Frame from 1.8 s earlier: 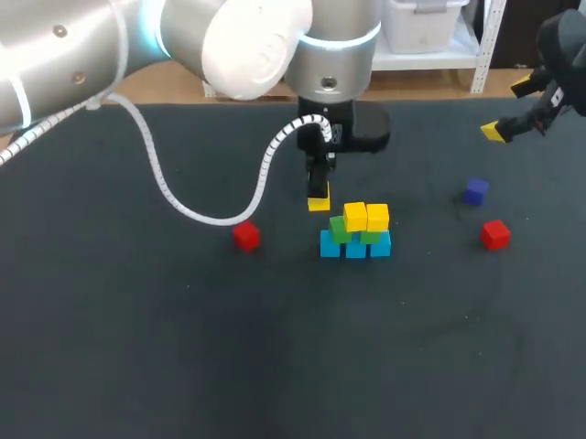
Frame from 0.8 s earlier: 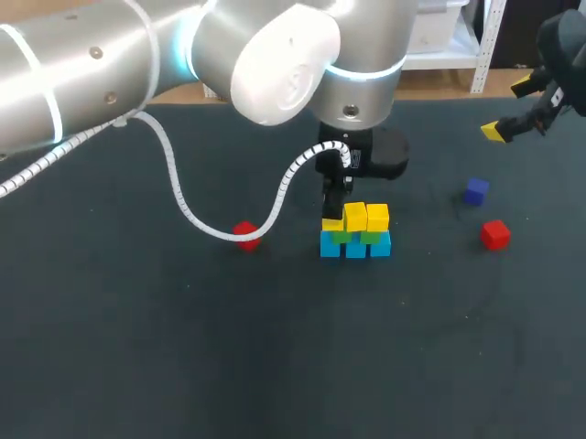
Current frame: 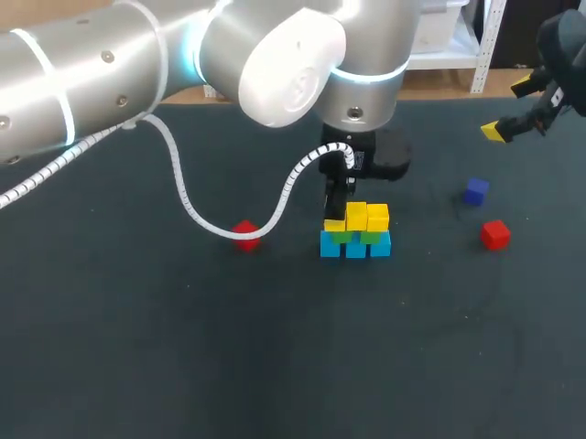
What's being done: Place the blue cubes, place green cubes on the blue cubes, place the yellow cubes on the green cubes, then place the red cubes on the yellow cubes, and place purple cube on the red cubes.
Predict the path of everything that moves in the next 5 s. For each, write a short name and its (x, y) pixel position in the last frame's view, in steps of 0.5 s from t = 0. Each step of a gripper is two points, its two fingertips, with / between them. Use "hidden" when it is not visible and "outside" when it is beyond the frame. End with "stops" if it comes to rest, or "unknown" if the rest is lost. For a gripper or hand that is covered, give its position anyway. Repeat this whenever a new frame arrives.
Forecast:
red cube: (246, 236) (246, 236) (246, 236) (246, 236) (246, 236) (246, 236) (246, 236) (247, 237) (247, 220) (266, 205) (297, 201)
robot's left gripper: (333, 206)/(332, 221) (334, 206)/(333, 220) (335, 206)/(334, 221) (330, 189)/(331, 232) (285, 176)/(298, 220) (239, 192)/(267, 232) (224, 213)/(256, 249) (232, 230)/(249, 248) (239, 223)/(248, 235) (235, 166)/(240, 181) (278, 153)/(281, 169)

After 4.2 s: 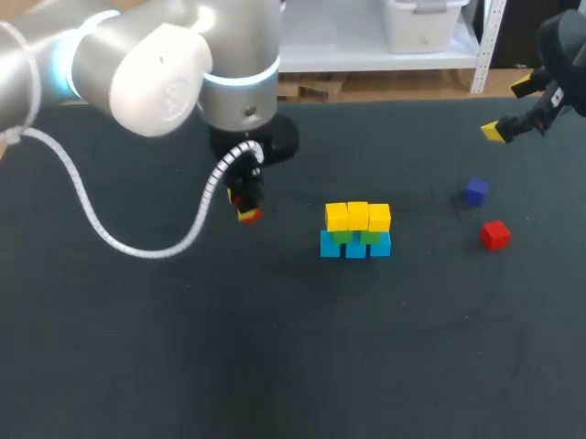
red cube: (247, 208) (279, 203) (310, 199) (337, 197) (345, 203) (348, 204) stops
robot's left gripper: (238, 203)/(244, 216) (249, 155)/(254, 170) (295, 158)/(297, 174) (331, 189)/(331, 205) (339, 194)/(340, 209) (343, 193)/(343, 208) (344, 195)/(344, 210) (343, 194)/(344, 209) (342, 187)/(344, 216) (343, 182)/(346, 215) (343, 185)/(346, 211)

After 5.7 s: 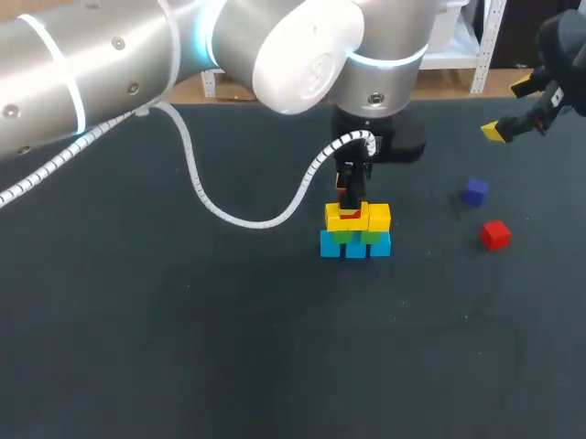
robot's left gripper: (344, 186)/(346, 209) (344, 185)/(346, 208) (344, 179)/(347, 217) (332, 162)/(339, 208) (297, 124)/(313, 171) (229, 92)/(266, 135) (167, 81)/(214, 114) (120, 82)/(173, 108) (102, 82)/(158, 105) stops

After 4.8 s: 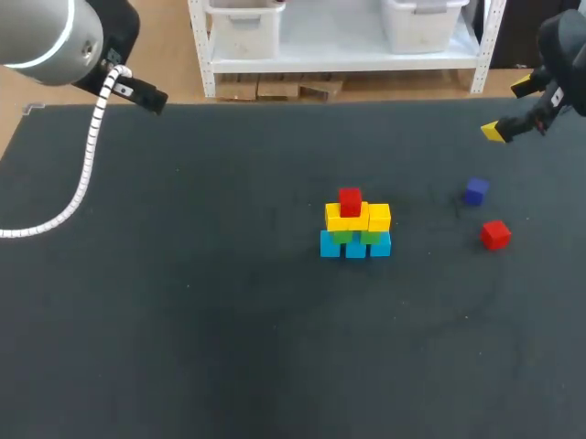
robot's right gripper: (488, 132)/(515, 94) (488, 127)/(514, 85) (492, 168)/(510, 121) (511, 215)/(516, 168) (518, 251)/(506, 205) (520, 263)/(502, 218) (511, 266)/(493, 223) (507, 251)/(497, 228) (512, 252)/(494, 209) (507, 259)/(487, 217) (505, 253)/(492, 226)

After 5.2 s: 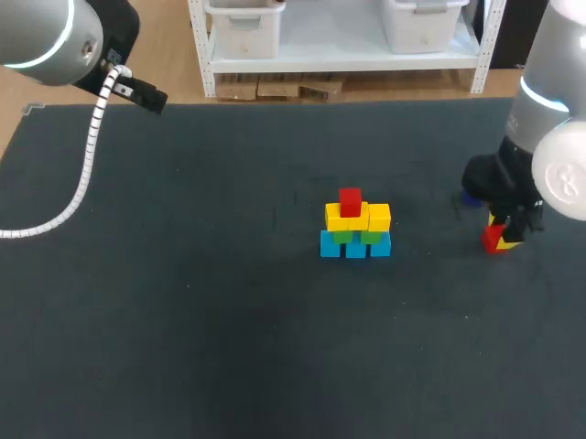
red cube: (496, 239) (489, 210) (469, 173) (439, 170) (407, 183) (388, 192) (380, 202) (375, 206) stops
robot's right gripper: (503, 247)/(495, 230) (492, 219)/(489, 206) (475, 177)/(474, 162) (445, 177)/(443, 161) (407, 192)/(403, 176) (392, 199)/(388, 184) (386, 211)/(382, 195) (380, 215)/(377, 200) (378, 213)/(374, 198) (379, 215)/(375, 196) (379, 224)/(370, 186)

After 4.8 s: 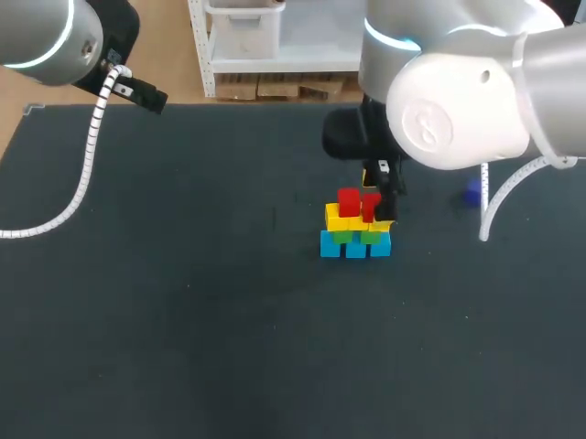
robot's right gripper: (380, 225)/(371, 187) (376, 217)/(370, 193) (373, 215)/(368, 197) (373, 212)/(369, 198) (371, 210)/(367, 195) (372, 208)/(368, 194) (373, 219)/(364, 180) (406, 188)/(407, 146) (444, 188)/(456, 150) (478, 198)/(491, 160) (486, 207)/(491, 169)

